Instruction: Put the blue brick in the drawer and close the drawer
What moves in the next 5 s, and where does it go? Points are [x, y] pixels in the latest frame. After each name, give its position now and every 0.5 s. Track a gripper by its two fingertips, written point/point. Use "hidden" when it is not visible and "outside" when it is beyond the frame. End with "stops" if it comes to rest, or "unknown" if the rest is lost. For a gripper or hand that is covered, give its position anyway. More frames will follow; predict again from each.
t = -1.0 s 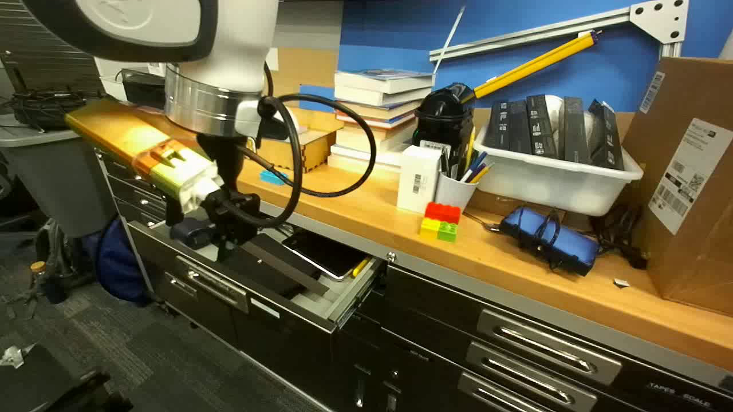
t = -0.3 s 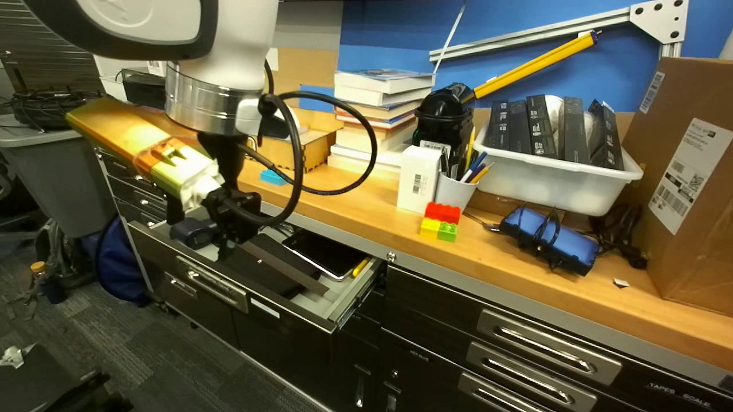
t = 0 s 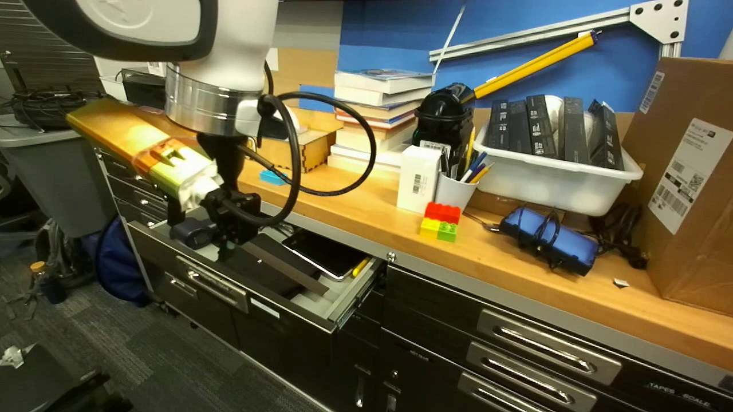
blue brick: [274, 177] [274, 177] [274, 177] [274, 177] [274, 177] [274, 177] [274, 177] [274, 176] [270, 181] [255, 223] [245, 245]
gripper: [225, 258]/[178, 227] [221, 207]/[183, 193] [209, 182]/[177, 176] [232, 173]/[206, 166] [254, 170]/[231, 162] [276, 158]/[256, 152] [288, 169]/[269, 162] [287, 180]/[270, 173] [284, 184]/[268, 179] [273, 230]/[254, 222] [264, 250]/[244, 240]

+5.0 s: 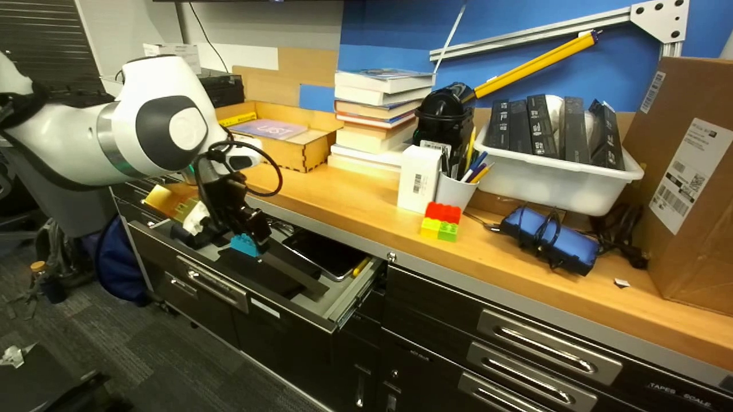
blue brick: [245, 245] [249, 267] [249, 267] [253, 264] [257, 261] [266, 255] [283, 244] [300, 233] hidden hidden hidden
black drawer with metal handle: [259, 270] [259, 270] [259, 270] [263, 268] [267, 267] [272, 263] [282, 257] [291, 251] [294, 250] stops
gripper: [264, 250]/[244, 240] [264, 253]/[238, 242] [247, 299]/[219, 286] [236, 314]/[203, 306] [234, 297]/[205, 292] [240, 276]/[216, 272] [245, 253]/[223, 248] [249, 236]/[228, 232] [252, 228]/[232, 225] [245, 242]/[223, 240] [237, 245]/[207, 242]

